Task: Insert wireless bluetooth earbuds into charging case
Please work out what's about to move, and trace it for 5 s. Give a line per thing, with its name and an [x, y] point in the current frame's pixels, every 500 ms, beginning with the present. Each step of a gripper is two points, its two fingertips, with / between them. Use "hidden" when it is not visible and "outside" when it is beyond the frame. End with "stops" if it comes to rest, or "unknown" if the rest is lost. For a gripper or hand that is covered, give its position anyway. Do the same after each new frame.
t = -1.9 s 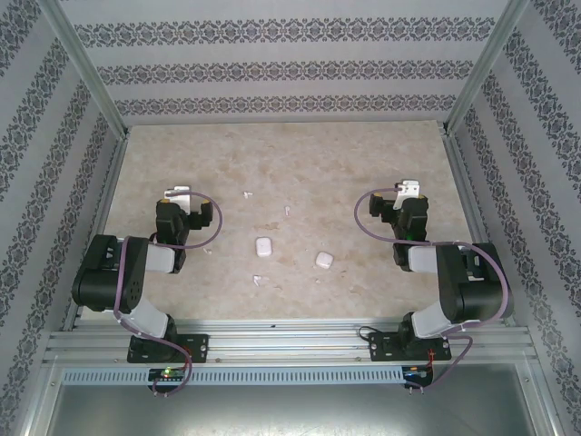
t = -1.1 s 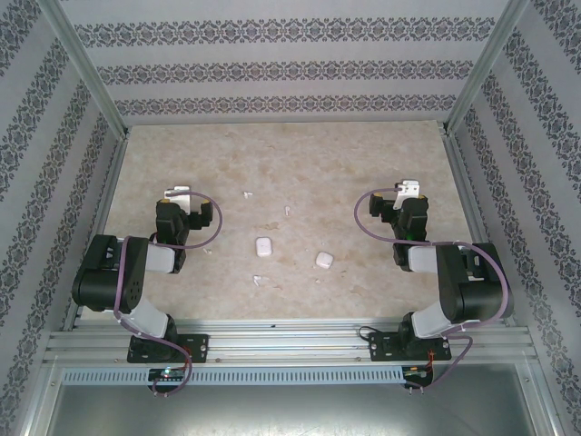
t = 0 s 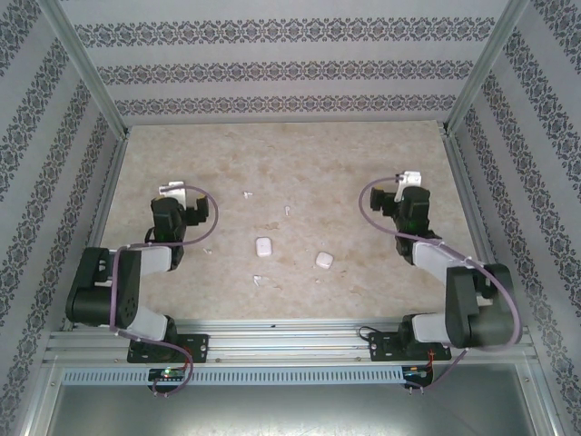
white earbud charging case: [263, 246] [263, 246] [263, 246] [263, 246] hidden [281, 218] [283, 220] [286, 220] [290, 213] [289, 189] [279, 172]
robot's left gripper: [168, 196]/[200, 195] [169, 194]/[200, 185] [221, 237]/[249, 233] [254, 245]/[279, 246] [260, 247]/[271, 250] [275, 230]/[284, 236] [282, 221]/[287, 232] [284, 222]/[289, 233] [277, 211]/[289, 231] [242, 176]/[264, 185] [265, 173]/[270, 171]
robot's right gripper: [380, 186]/[412, 187] [326, 206]/[357, 201] [283, 231]/[311, 225] [305, 228]/[333, 229] [324, 226]/[349, 234] [320, 223]/[341, 231] [298, 218]/[313, 224] [282, 220]/[293, 224] [284, 218]/[286, 219] [291, 184]/[293, 184] [283, 169]/[284, 169]

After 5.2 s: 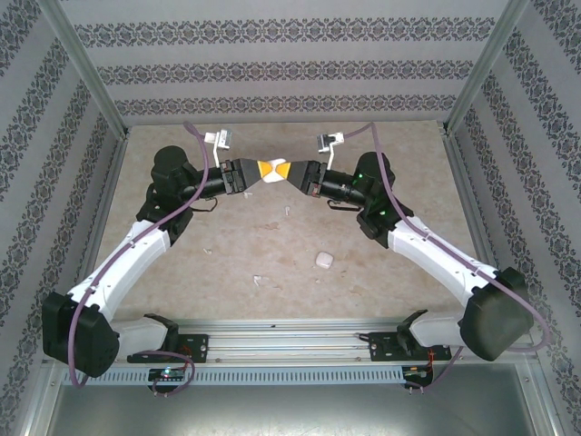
white earbud charging case: [274, 171] [268, 166] [265, 167] [267, 165] [265, 170] [263, 178] [261, 186] [252, 197] [232, 214] [213, 224] [205, 228]
robot's left gripper: [269, 168]/[271, 167] [269, 173]/[270, 172] [265, 173]/[267, 172] [265, 169]/[266, 168] [261, 177]/[261, 178] [258, 181]/[260, 183] [259, 190]/[260, 193] [251, 198]/[252, 201] [232, 222]/[234, 224] [207, 230]/[211, 232] [204, 234]/[208, 235]
robot's right gripper: [278, 169]/[278, 169] [271, 165]/[272, 166] [269, 166]/[270, 166] [271, 164]/[271, 165] [271, 172]/[273, 173] [273, 174]/[276, 177] [276, 171]/[280, 175] [280, 183]/[287, 187] [266, 241]/[278, 244] [247, 281]/[261, 281] [246, 276]/[263, 275]

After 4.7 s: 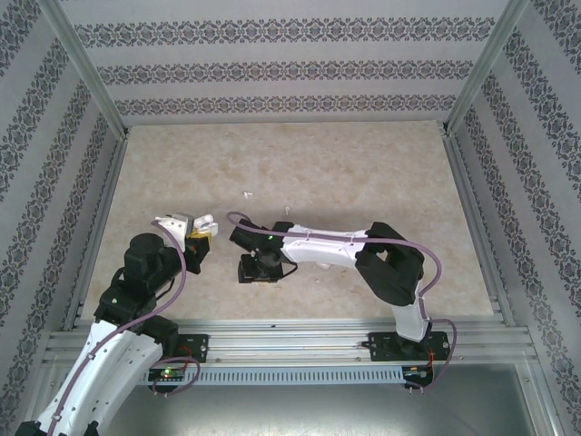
white earbud charging case: [205, 227] [206, 228] [208, 230] [216, 230] [231, 226] [245, 220] [255, 213] [251, 212] [250, 212] stops
robot's left gripper: [204, 233]/[208, 235] [204, 234]/[208, 235] [206, 236]/[209, 238] [209, 238]/[213, 240] [225, 238]/[228, 240] [243, 219]/[245, 222] [252, 218]/[254, 221] [249, 217]/[251, 220] [247, 217]/[249, 220] stops
robot's right gripper: [244, 279]/[258, 279] [246, 277]/[263, 275] [248, 279]/[261, 278] [252, 279]/[258, 279] [266, 243]/[272, 243] [271, 214]/[277, 213] [256, 203]/[260, 201] [243, 205]/[247, 203] [239, 209]/[243, 207] [239, 213]/[243, 212] [239, 215]/[245, 213]

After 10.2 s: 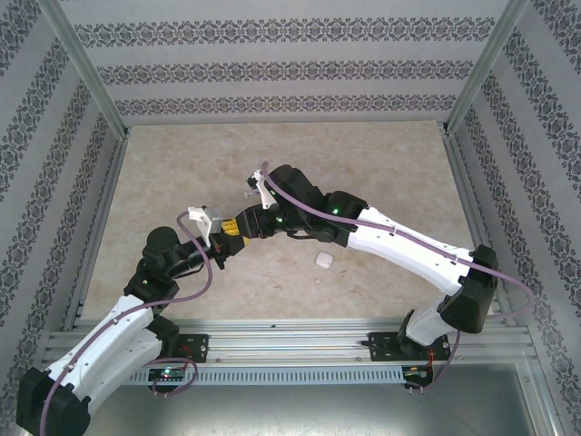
white earbud charging case: [250, 222] [251, 223] [251, 223] [250, 220] [247, 225] [238, 227] stops
white wireless earbud: hidden hidden hidden [244, 222] [243, 227] [234, 229] stops
robot's left gripper: [248, 226]/[250, 229] [250, 227]/[252, 230] [250, 227]/[252, 230] [249, 225]/[251, 228] [247, 231]/[249, 234] [234, 232]/[236, 235] stops
robot's right gripper: [236, 223]/[248, 219] [237, 223]/[250, 219] [238, 222]/[251, 217] [244, 215]/[256, 211] [276, 191]/[289, 190] [268, 185]/[281, 184] [245, 178]/[258, 176] [234, 183]/[247, 180] [240, 191]/[248, 189] [255, 202]/[259, 201] [267, 216]/[272, 216]

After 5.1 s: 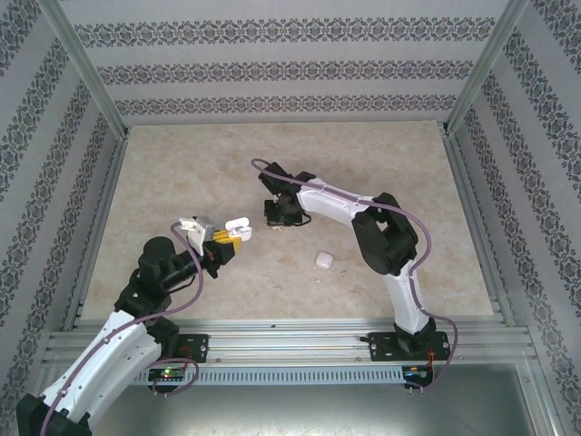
white earbud charging case: [239, 230] [248, 233] [257, 211] [269, 205] [272, 201] [270, 195] [268, 193] [268, 193] [268, 195] [270, 197] [274, 205]
white wireless earbud: [234, 232] [243, 233] [252, 211] [265, 207] [268, 203] [265, 199] [263, 197] [263, 197] [263, 197] [265, 201] [269, 207]
white wireless earbud: hidden hidden hidden hidden hidden hidden [276, 192] [275, 193] [274, 194] hidden [281, 207]
robot's left gripper: [236, 236]/[238, 238] [245, 236]/[247, 238] [254, 211]/[256, 214] [268, 213]/[270, 216] [270, 203]/[273, 206] [268, 201]/[271, 204] [267, 200]/[269, 202] [266, 200]/[269, 202] [266, 200]/[269, 202] [268, 202]/[270, 205] [272, 214]/[274, 217]
robot's right gripper: [271, 221]/[276, 221] [284, 217]/[289, 218] [296, 197]/[301, 198] [296, 184]/[300, 185] [286, 177]/[290, 179] [276, 178]/[279, 179] [275, 181]/[279, 182] [274, 181]/[278, 183] [271, 182]/[278, 185] [275, 184]/[289, 187] [304, 179]/[318, 182]

